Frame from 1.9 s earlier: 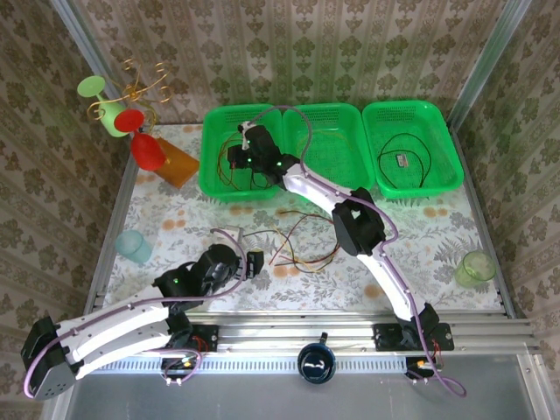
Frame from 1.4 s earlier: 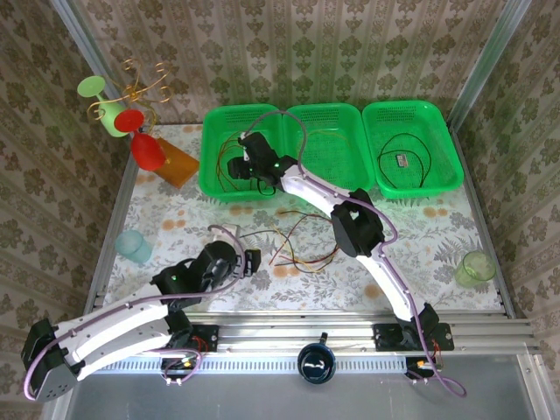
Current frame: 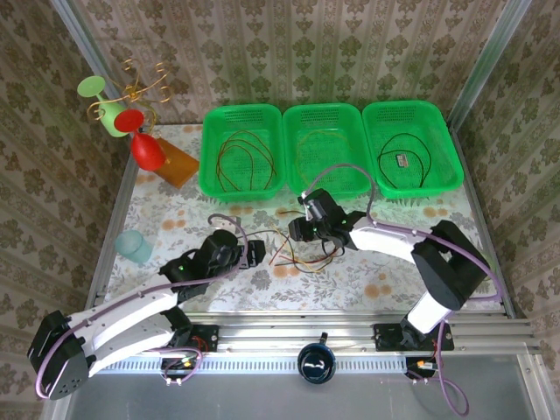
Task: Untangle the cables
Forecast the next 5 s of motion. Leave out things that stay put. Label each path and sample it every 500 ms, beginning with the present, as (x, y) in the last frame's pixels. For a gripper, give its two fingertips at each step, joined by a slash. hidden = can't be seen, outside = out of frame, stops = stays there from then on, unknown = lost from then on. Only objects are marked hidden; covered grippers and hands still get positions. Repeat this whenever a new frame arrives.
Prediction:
yellow cable: (298, 254) (297, 254) (296, 254) (296, 255) (296, 255) (296, 255) (296, 254) (296, 251) (297, 238) (304, 232) (305, 232)
black cable: (291, 249) (291, 250) (291, 250) (291, 250) (291, 250) (291, 250) (291, 250) (290, 247) (290, 234) (297, 220) (299, 220)
red cable: (306, 241) (306, 241) (306, 241) (305, 241) (305, 241) (305, 241) (305, 241) (304, 240) (301, 237) (299, 232) (300, 232)
robot's left gripper: (235, 243)/(260, 243) (235, 243)/(259, 243) (236, 243)/(260, 243) (236, 243)/(260, 242) (235, 242)/(260, 242) (235, 243)/(260, 242) (235, 243)/(260, 242) (236, 243)/(260, 242) (242, 226)/(265, 229) (269, 229)/(290, 231) (277, 233)/(295, 228)
robot's right gripper: (293, 229)/(303, 226) (292, 235)/(298, 235) (290, 237)/(296, 237) (286, 240)/(292, 240) (286, 241)/(295, 240) (286, 245)/(292, 244) (285, 248)/(291, 247) (285, 247)/(285, 247) (293, 223)/(293, 223) (302, 211)/(303, 211) (302, 211)/(302, 211)

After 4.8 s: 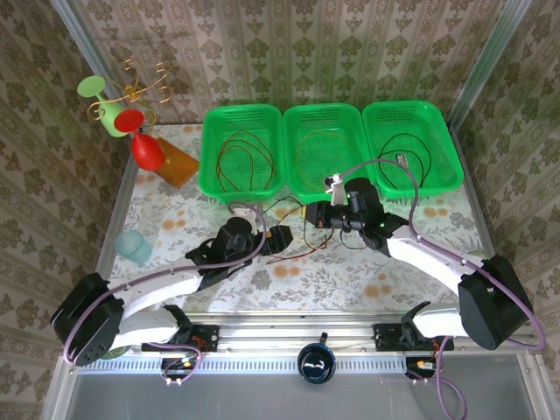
yellow cable: (304, 232) (307, 231) (300, 220) (282, 206) (260, 191) (268, 180) (309, 172) (323, 169) (323, 175) stops
black cable: (297, 220) (302, 218) (318, 202) (342, 191) (369, 185) (388, 178) (393, 173) (396, 177) (402, 170) (411, 144) (411, 138)
robot's left gripper: (271, 234)/(290, 231) (293, 233)/(302, 230) (296, 210)/(296, 210) (276, 201)/(277, 201) (251, 206)/(251, 206) (280, 184)/(280, 184) (304, 152)/(305, 152) (314, 156)/(324, 156) (303, 149)/(321, 150) (289, 155)/(309, 159) (276, 189)/(296, 194)
robot's right gripper: (302, 211)/(303, 211) (304, 209)/(304, 209) (327, 194)/(328, 194) (368, 185)/(368, 185) (392, 183)/(393, 183) (406, 177)/(407, 177) (407, 176)/(407, 176) (411, 184)/(411, 184) (418, 179)/(418, 179) (420, 134)/(420, 134) (426, 105)/(427, 105)

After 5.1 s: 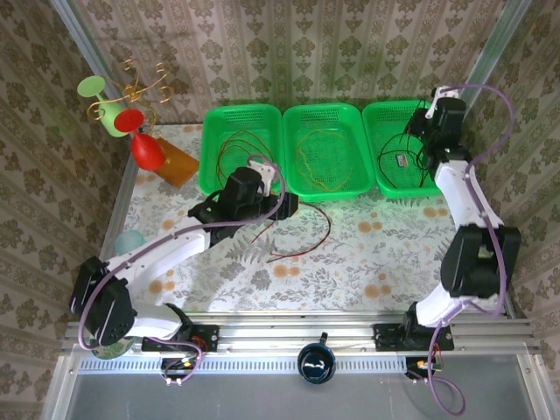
black cable: (409, 139) (401, 157) stops
robot's left gripper: (274, 193)/(295, 198) (264, 201)/(285, 205) (257, 208)/(279, 212) (245, 220)/(268, 223) (236, 240)/(259, 241) (223, 261)/(244, 257) (219, 264)/(239, 257) (217, 268)/(236, 260) (215, 271)/(233, 263) stops
robot's right gripper: (422, 111)/(423, 111) (398, 156)/(398, 156) (394, 149)/(411, 153) (394, 161)/(413, 167) (344, 231)/(359, 229) (300, 260)/(310, 246) (281, 265)/(283, 252) (277, 268)/(276, 259) (271, 266)/(269, 257) (273, 266)/(271, 259) (272, 264)/(271, 262)

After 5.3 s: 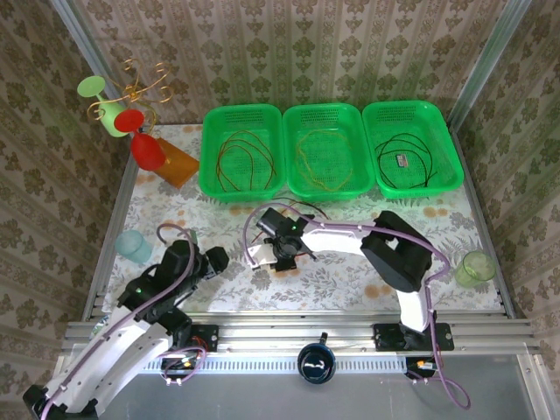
red cable: (297, 229) (290, 224) (291, 215) (290, 214) (290, 215) (284, 214) (272, 208) (280, 208) (288, 208) (268, 198) (247, 211)
black cable: (305, 227) (301, 220) (298, 213) (295, 213) (295, 213) (291, 210) (295, 200) (313, 196) (332, 192) (354, 188) (367, 201)
robot's left gripper: (204, 262)/(223, 254) (215, 239)/(233, 233) (253, 217)/(270, 216) (265, 209)/(278, 207) (274, 202)/(282, 198) (277, 195)/(277, 195) (265, 187)/(266, 187) (249, 179)/(250, 179) (221, 169)/(222, 169) (190, 176)/(190, 176) (168, 183)/(168, 183)
robot's right gripper: (271, 262)/(271, 262) (273, 226)/(273, 225) (282, 198)/(282, 197) (281, 193)/(281, 193) (281, 192)/(281, 191) (291, 185)/(291, 185) (335, 178)/(336, 177) (364, 174)/(365, 174) (393, 169)/(393, 168) (440, 168)/(441, 168) (461, 180)/(462, 180)

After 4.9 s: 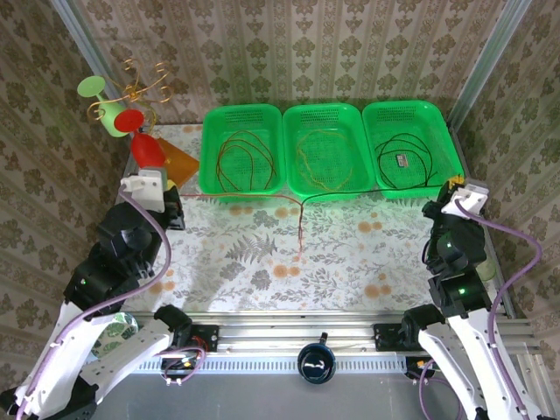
red cable: (259, 204) (199, 239) (196, 221) (240, 181) (248, 149) (247, 121) (248, 157) (247, 160) (242, 159) stops
black cable: (356, 195) (411, 224) (407, 221) (403, 221) (403, 219) (403, 217) (405, 215) (411, 214) (422, 188) (422, 184) (421, 182)
robot's left gripper: (170, 182)/(170, 182) (152, 192)/(153, 192) (186, 186)/(187, 186) (206, 126)/(207, 126) (226, 40)/(226, 40) (219, 44)/(219, 44) (252, 157)/(252, 157) (240, 168)/(260, 172) (229, 136)/(256, 139) (229, 174)/(244, 176) (229, 187)/(238, 189)
robot's right gripper: (457, 177)/(458, 178) (478, 193)/(479, 194) (468, 193)/(469, 193) (458, 191)/(459, 191) (459, 189)/(459, 189) (461, 185)/(462, 186) (462, 179)/(463, 179) (464, 168)/(464, 169) (475, 145)/(476, 145) (475, 131)/(476, 132) (474, 132)/(475, 132)

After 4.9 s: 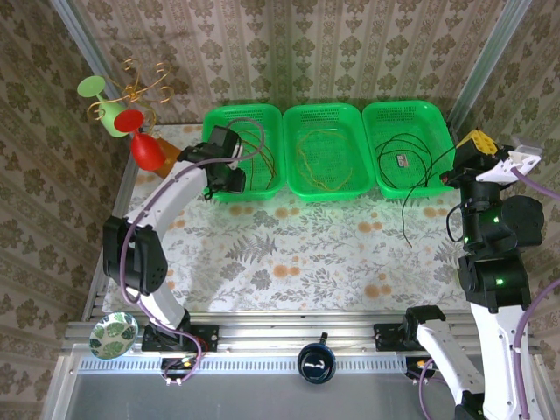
black cable: (422, 181) (419, 183) (420, 182) (421, 182) (421, 177) (418, 154) (416, 122) (409, 128) (405, 147) (403, 159) (403, 159)
robot's left gripper: (228, 184)/(238, 185) (232, 190)/(237, 191) (240, 182)/(240, 182) (261, 177)/(261, 177) (250, 163)/(266, 165) (248, 151)/(269, 155) (275, 165)/(295, 172) (301, 174)/(319, 183) (308, 181)/(326, 189) (311, 183)/(329, 192) (309, 186)/(328, 195)
robot's right gripper: (474, 131)/(475, 132) (473, 132)/(474, 132) (473, 132)/(474, 132) (473, 132)/(474, 132) (473, 131)/(473, 131) (471, 83)/(471, 83) (453, 33)/(453, 33) (429, 84)/(430, 84) (423, 136)/(423, 136) (413, 164)/(415, 165) (420, 136)/(447, 147)

